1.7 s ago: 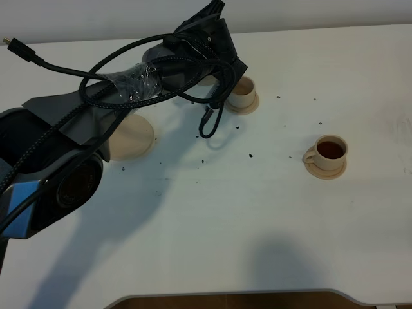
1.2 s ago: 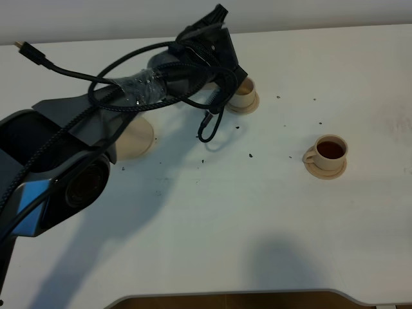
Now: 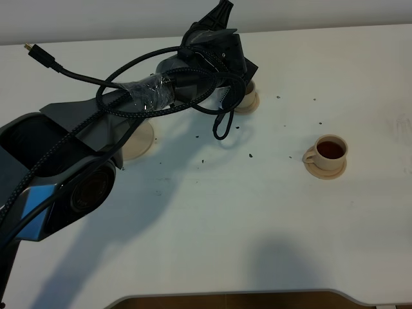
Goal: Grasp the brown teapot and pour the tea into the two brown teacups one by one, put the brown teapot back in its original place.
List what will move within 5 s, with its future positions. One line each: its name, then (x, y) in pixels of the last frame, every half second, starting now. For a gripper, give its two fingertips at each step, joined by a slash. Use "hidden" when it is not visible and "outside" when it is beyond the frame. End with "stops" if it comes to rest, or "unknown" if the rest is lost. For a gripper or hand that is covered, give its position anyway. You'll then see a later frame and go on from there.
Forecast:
brown teapot: hidden hidden hidden hidden (220, 46) (221, 44) (223, 42) (225, 39) (227, 37) (227, 37) hidden
black robot gripper: (196, 53)/(204, 57) (199, 47)/(207, 51) (202, 41)/(209, 46) (202, 37)/(209, 42) (204, 34)/(210, 39) (205, 32)/(211, 37) (207, 30)/(212, 36) (209, 28)/(214, 34) (211, 25)/(216, 31) (210, 25)/(215, 32) (192, 48)/(199, 53)

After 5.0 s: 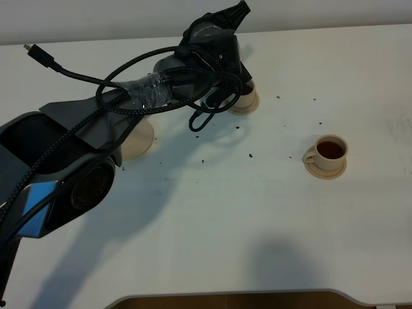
brown teapot: hidden hidden hidden (201, 100) (185, 111) (156, 98) (133, 116) (120, 126) stops
black robot gripper: (193, 46)/(200, 52) (185, 64)/(192, 69) (176, 83)/(185, 86) (171, 111)/(181, 115) (157, 124)/(166, 130) (128, 116)/(138, 121) (110, 137)/(120, 141) (100, 149)/(109, 152) stops

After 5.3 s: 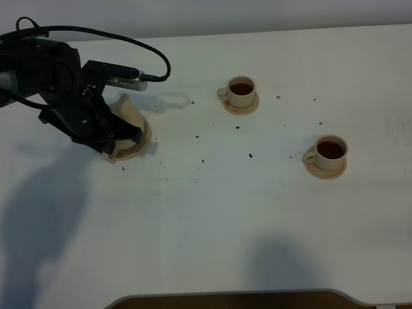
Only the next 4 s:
black robot gripper: (100, 150)/(110, 153) (95, 155)/(109, 158) (87, 158)/(108, 163) (41, 216)/(63, 220) (9, 291)/(32, 292) outside outside outside outside

